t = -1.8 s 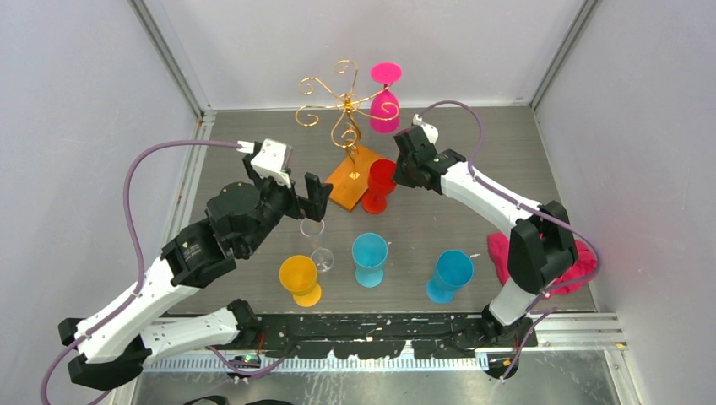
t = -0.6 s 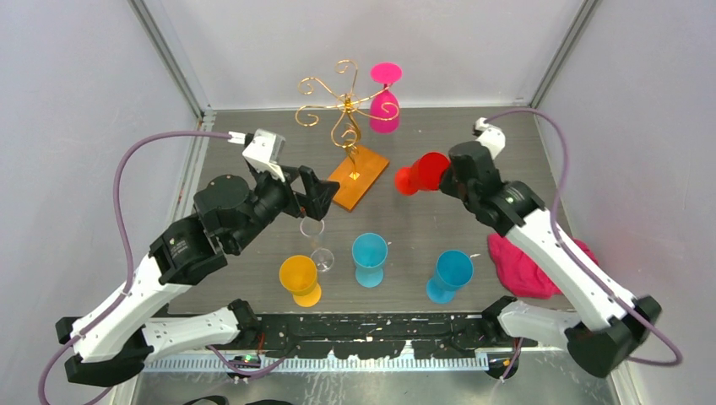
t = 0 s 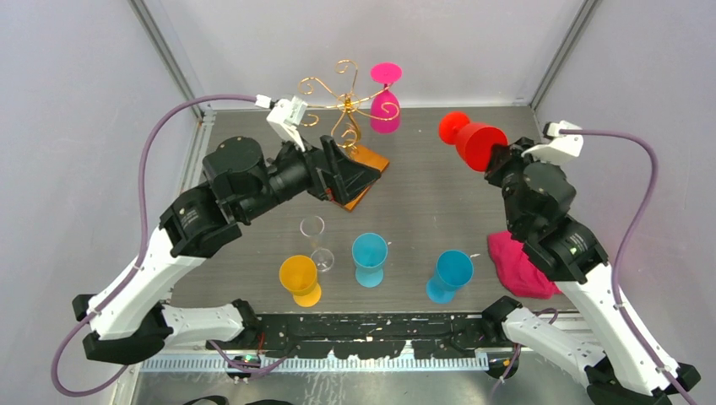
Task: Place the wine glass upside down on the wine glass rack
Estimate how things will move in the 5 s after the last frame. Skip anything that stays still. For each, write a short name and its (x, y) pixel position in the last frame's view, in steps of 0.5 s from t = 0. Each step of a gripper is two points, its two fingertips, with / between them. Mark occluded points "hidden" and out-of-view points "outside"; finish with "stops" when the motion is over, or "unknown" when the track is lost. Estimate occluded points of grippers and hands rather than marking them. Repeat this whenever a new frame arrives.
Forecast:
red wine glass: (473, 141) (466, 120) (460, 98) (451, 84) (438, 81) (428, 82) (429, 82) (429, 81) (423, 80) (418, 79) (389, 97)
robot's left gripper: (349, 161)/(380, 171) (412, 143)/(438, 138) (419, 104)/(430, 76) (438, 109)/(445, 75) (442, 111)/(448, 77) (444, 113)/(451, 82) (446, 112)/(451, 85) (442, 114)/(451, 94) (439, 108)/(449, 92) (430, 103)/(445, 95) (407, 124)/(431, 135)
robot's right gripper: (496, 145)/(498, 146) (514, 110)/(517, 111) (495, 97)/(497, 97) (472, 90)/(475, 90) (460, 87)/(463, 87) (450, 89)/(453, 89) (450, 90)/(457, 89) (443, 96)/(465, 94) (455, 108)/(478, 106) (483, 116)/(507, 118) (512, 100)/(532, 109)

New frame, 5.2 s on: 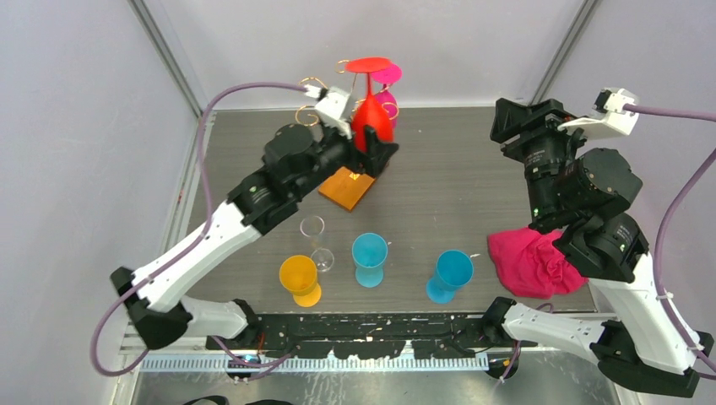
red wine glass: (371, 110) (299, 123) (273, 129) (229, 121) (224, 110) (227, 98) (243, 94) (265, 94) (270, 99) (286, 106) (290, 107)
robot's left gripper: (367, 128)/(396, 143) (289, 138)/(324, 141) (253, 140)/(289, 140) (214, 134)/(250, 128) (229, 131)/(258, 126) (228, 116)/(254, 115) (244, 104)/(268, 108) (264, 105)/(288, 115) (267, 110)/(290, 119) (283, 117)/(305, 128) (285, 116)/(309, 128)
robot's right gripper: (498, 98)/(517, 107) (491, 97)/(510, 105) (494, 91)/(514, 99) (483, 75)/(505, 82) (460, 46)/(483, 49) (442, 39)/(461, 40) (436, 34)/(452, 37) (390, 14)/(400, 22) (338, 45)/(344, 55) (319, 50)/(324, 60) (313, 64)/(318, 74)

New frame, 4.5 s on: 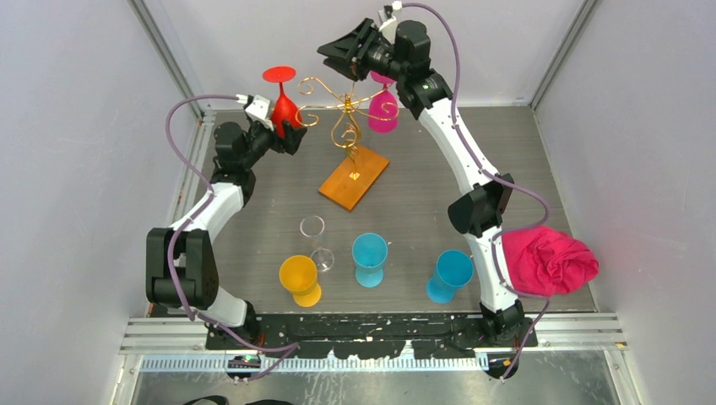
red wine glass: (285, 106) (290, 107) (294, 107) (298, 109) (296, 109) (295, 108) (293, 107) (292, 106) (294, 110) (305, 105) (310, 106)
robot's left gripper: (282, 117)/(304, 127) (284, 117)/(308, 129) (289, 116)/(313, 129) (291, 116)/(315, 129) (290, 115)/(315, 129) (288, 115)/(313, 128) (284, 116)/(310, 128) (278, 116)/(308, 127) (276, 123)/(306, 133) (272, 127)/(303, 137) (272, 128)/(302, 138)
robot's right gripper: (319, 51)/(324, 61) (315, 61)/(320, 71) (307, 72)/(313, 80) (303, 75)/(309, 82) (301, 81)/(303, 83) (299, 84)/(299, 85) (298, 85)/(299, 86) (299, 84)/(299, 85) (299, 87)/(300, 88) (306, 84)/(307, 85) (312, 83)/(312, 84)

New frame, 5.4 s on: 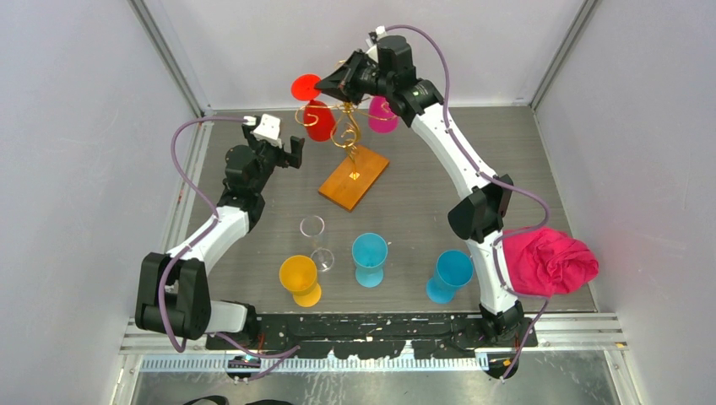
red wine glass: (315, 111) (320, 99) (319, 95) (319, 97) (317, 95) (315, 93) (312, 95) (309, 97) (310, 97) (313, 97) (317, 97)
robot's right gripper: (317, 87)/(318, 88) (324, 82)/(325, 83) (322, 72)/(323, 73) (320, 75)/(321, 76) (319, 73)/(319, 74) (317, 71)/(318, 72) (313, 75)/(313, 76) stops

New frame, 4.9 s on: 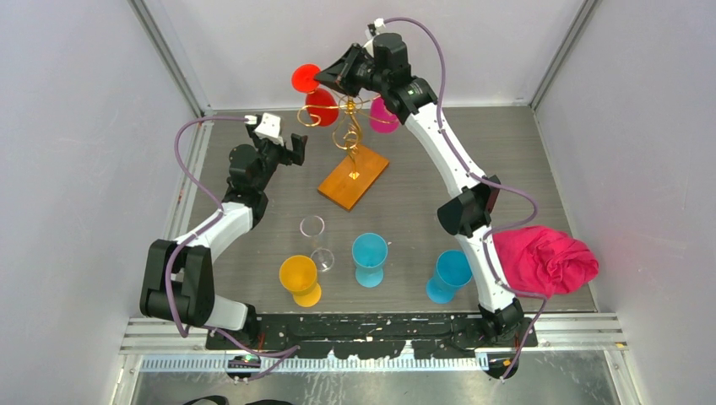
red wine glass: (317, 97) (317, 97) (317, 97) (315, 96) (313, 95) (312, 99) (309, 104) (324, 106) (326, 120) (328, 128) (328, 127)
robot's right gripper: (314, 79)/(315, 80) (314, 80)/(315, 81) (314, 79)/(315, 80) (314, 80)/(315, 80) (314, 76)/(315, 77) (317, 81)/(318, 82) (319, 80)/(322, 83) (321, 80)/(324, 82) (327, 81)/(330, 83) (333, 77)/(341, 81) (340, 91)/(349, 94)

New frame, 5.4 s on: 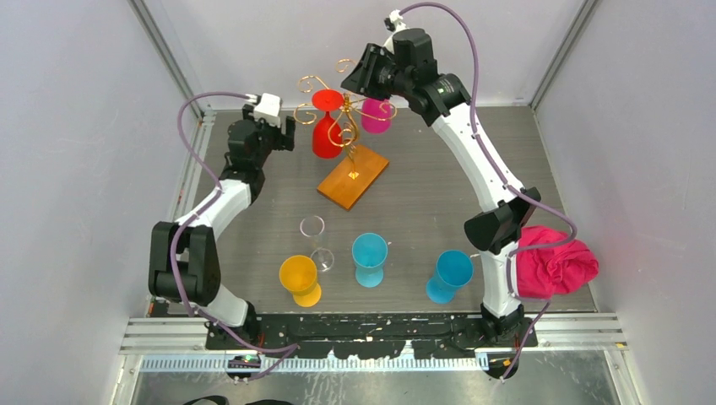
robot's left gripper: (268, 117)/(294, 125) (253, 113)/(278, 115) (254, 113)/(277, 113) (257, 114)/(279, 113) (260, 112)/(282, 111) stops
robot's right gripper: (342, 86)/(352, 88) (338, 97)/(348, 100) (314, 110)/(325, 114) (308, 91)/(320, 98) (314, 102)/(327, 110) (323, 104)/(335, 112) (325, 101)/(338, 110) (326, 102)/(338, 111) stops

